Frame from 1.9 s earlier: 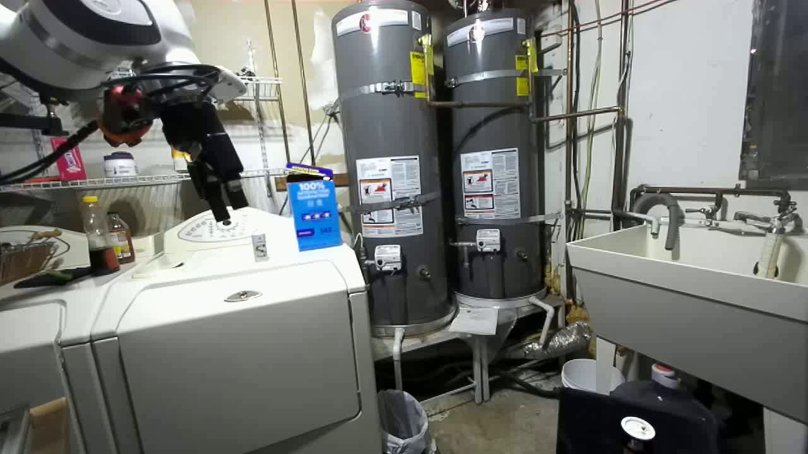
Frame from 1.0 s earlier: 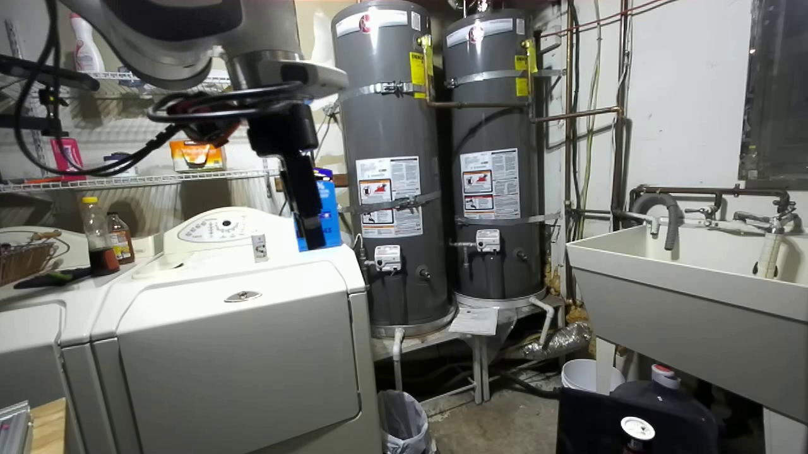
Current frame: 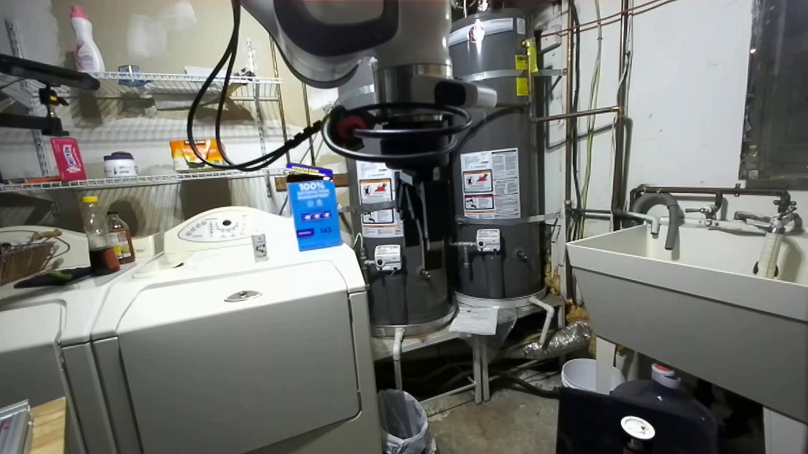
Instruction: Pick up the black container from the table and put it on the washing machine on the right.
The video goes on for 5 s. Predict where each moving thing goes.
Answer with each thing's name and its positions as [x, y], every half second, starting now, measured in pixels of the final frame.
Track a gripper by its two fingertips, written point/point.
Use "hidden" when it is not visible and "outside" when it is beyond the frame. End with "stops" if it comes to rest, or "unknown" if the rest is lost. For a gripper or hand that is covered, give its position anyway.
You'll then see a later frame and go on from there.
gripper: [435, 269]/[415, 248] [481, 275]/[468, 249] [563, 334]/[546, 299] [604, 385]/[584, 343] [617, 409]/[597, 364] [640, 445]/[617, 393] [651, 449]/[626, 396] [656, 452]/[628, 399] [643, 448]/[618, 396] outside/[612, 413] outside/[622, 418]

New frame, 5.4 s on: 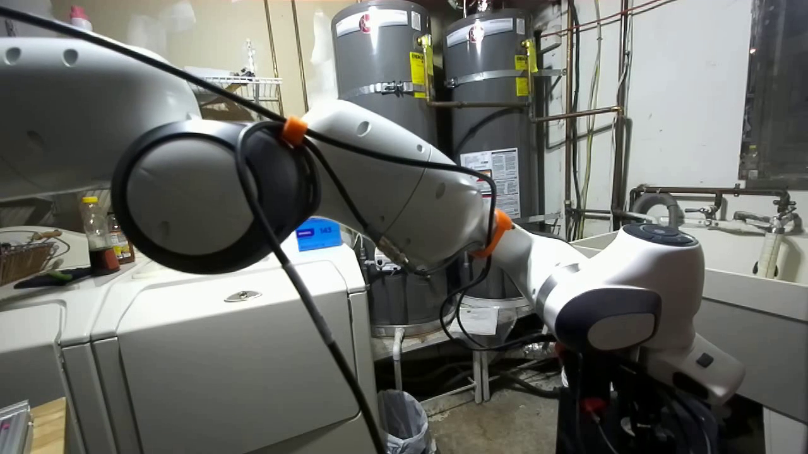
black container with white lid: [635, 435] [637, 432] [624, 353] [559, 290] [553, 285] [491, 241] [414, 192] [383, 186] [340, 186] [301, 195] [303, 204]
gripper: outside/[627, 425] outside/[633, 432] [639, 347]/[619, 331] [558, 285]/[540, 277] [560, 286]/[542, 278] [498, 237]/[482, 236] [420, 187]/[406, 188] [399, 173]/[385, 174] [340, 176]/[326, 177] [305, 192]/[291, 191] [309, 195]/[295, 198]

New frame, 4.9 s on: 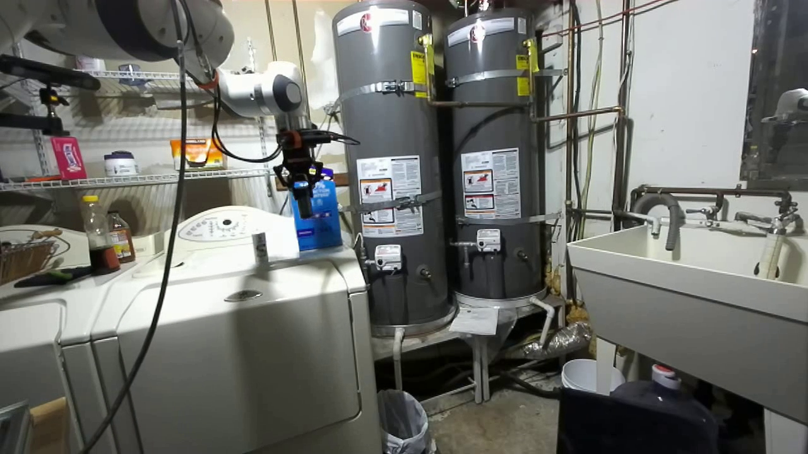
black container with white lid: [304, 206] [301, 209] [298, 218] [288, 230] [277, 239] [277, 240] [282, 242] stops
gripper: [311, 198]/[297, 200] [308, 198]/[295, 200] [303, 211]/[290, 214] [294, 222]/[281, 225] [282, 233]/[269, 235] [283, 233]/[270, 236] [289, 235]/[276, 238] [291, 234]/[279, 238] [290, 236]/[278, 239] [294, 233]/[270, 239] [303, 214]/[277, 222]

